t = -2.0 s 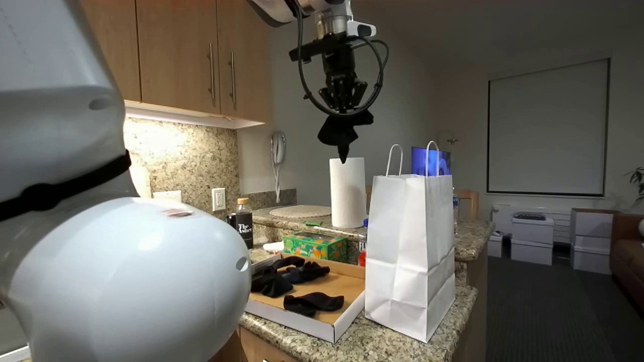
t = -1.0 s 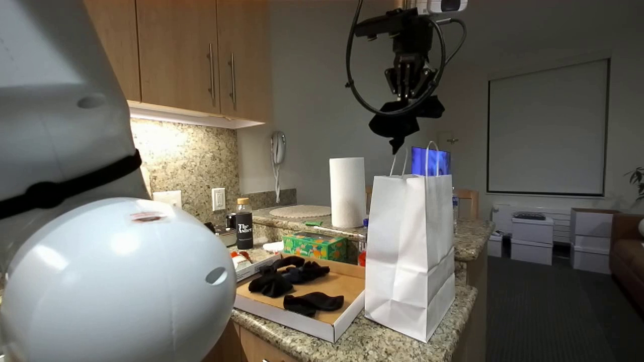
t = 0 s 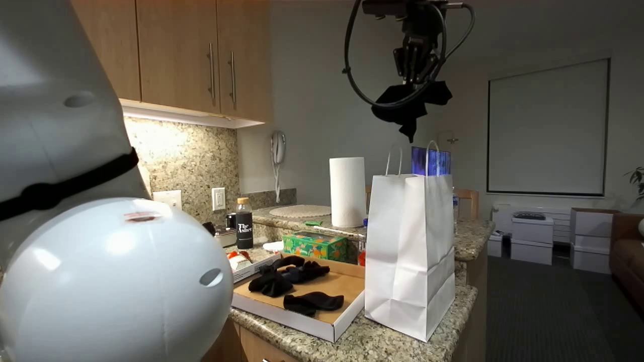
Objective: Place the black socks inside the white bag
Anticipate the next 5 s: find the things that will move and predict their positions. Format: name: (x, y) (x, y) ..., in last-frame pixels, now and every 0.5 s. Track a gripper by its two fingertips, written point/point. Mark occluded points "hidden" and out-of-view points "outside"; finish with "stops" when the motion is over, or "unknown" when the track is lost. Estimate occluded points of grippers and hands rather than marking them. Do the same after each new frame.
black sock: (409, 107) (406, 123) (403, 140) hidden hidden hidden hidden hidden hidden hidden hidden
gripper: (412, 101)/(409, 100) (408, 121)/(406, 120) (406, 137)/(404, 135) (413, 138)/(401, 132) (417, 135)/(394, 125) (382, 131)/(360, 123) (338, 144)/(314, 136) (315, 182)/(289, 174) (299, 217)/(272, 210) (294, 247)/(268, 241) (288, 270)/(261, 265)

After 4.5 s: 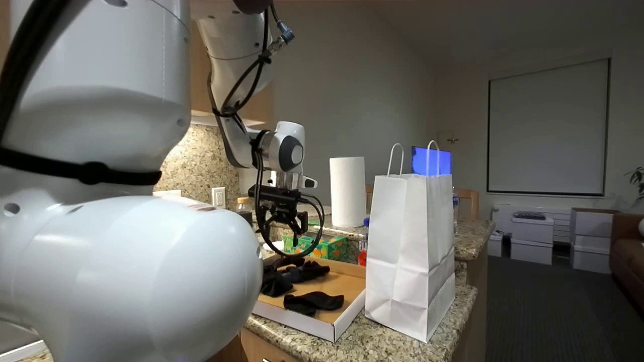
black sock: (271, 285) (271, 285) (271, 285) (271, 285) (273, 282) (273, 263) (274, 243) (281, 215) (300, 187) (323, 154) (356, 141)
gripper: (294, 245)/(268, 240) (288, 268)/(262, 264) (282, 283)/(258, 280) (277, 290)/(265, 289) (274, 288)/(271, 287) (274, 272)/(270, 272) (275, 244)/(272, 245) (284, 213)/(280, 213) (303, 184)/(300, 184) (326, 149)/(323, 149) (359, 115)/(356, 115)

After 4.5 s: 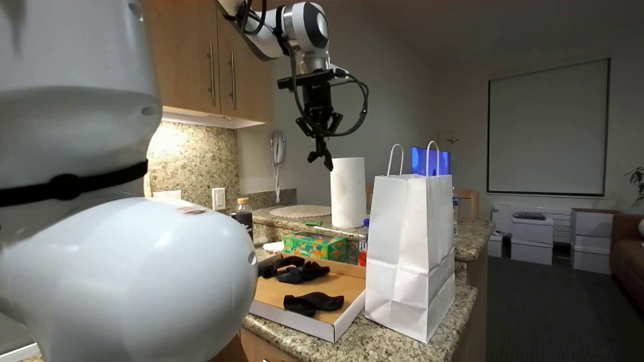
black sock: (321, 155) (354, 141) (387, 128) (401, 138) (403, 158) (406, 165) hidden hidden hidden hidden hidden
gripper: (324, 151)/(321, 151) (356, 117)/(353, 117) (392, 108)/(389, 107) (397, 136)/(394, 135) (400, 154)/(398, 152) (408, 160)/(399, 154) (411, 158)/(391, 145) (387, 134)/(364, 121) (347, 136)/(322, 127) (327, 169)/(303, 160) (324, 220)/(300, 208)

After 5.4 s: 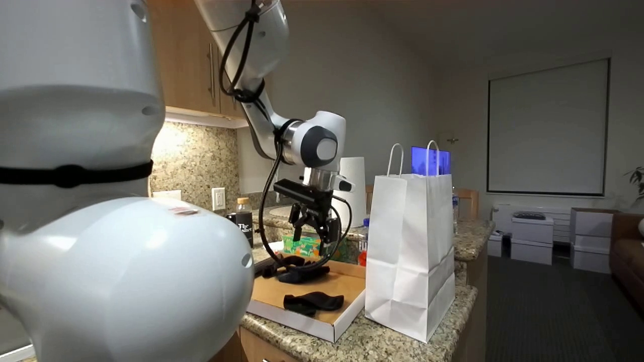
black sock: (312, 303) (312, 302) (311, 302) (311, 301) (313, 299) (315, 278) (317, 229) (317, 176) (347, 131) (389, 109) (405, 133)
gripper: (321, 253)/(298, 240) (325, 282)/(303, 269) (322, 301)/(301, 288) (317, 305)/(304, 297) (314, 300)/(312, 299) (320, 280)/(318, 279) (322, 229)/(320, 228) (320, 176)/(318, 175) (347, 129)/(345, 128) (393, 102)/(391, 101) (408, 133)/(407, 132)

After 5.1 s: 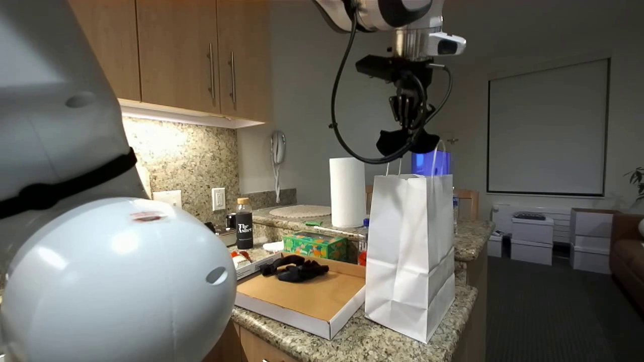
black sock: (408, 143) (406, 163) (396, 172) hidden hidden hidden hidden hidden hidden hidden hidden
gripper: (409, 142)/(407, 141) (409, 162)/(407, 161) (411, 169)/(405, 165) (417, 168)/(400, 158) (410, 137)/(388, 126) (360, 123)/(338, 114) (326, 145)/(302, 137) (316, 183)/(292, 177) (311, 204)/(286, 202) (306, 228)/(281, 226) (304, 245)/(279, 244)

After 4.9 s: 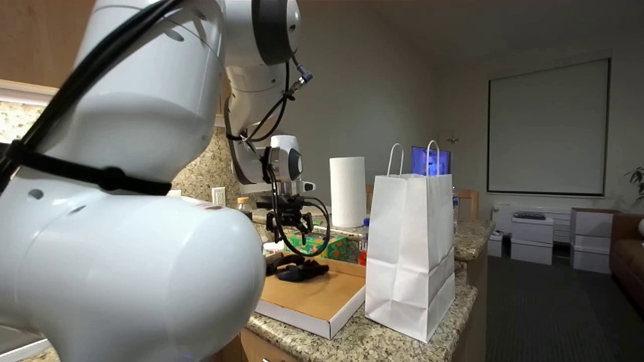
black sock: (303, 271) (303, 271) (303, 271) (302, 271) (299, 270) (296, 263) (292, 247) (294, 220) (303, 182) (325, 144) (356, 118)
gripper: (303, 244)/(279, 243) (306, 258)/(282, 259) (309, 273)/(286, 274) (304, 273)/(291, 273) (300, 272)/(297, 272) (293, 263)/(291, 263) (289, 246)/(286, 246) (289, 219)/(286, 219) (301, 178)/(297, 178) (321, 138)/(317, 138) (352, 110)/(349, 109)

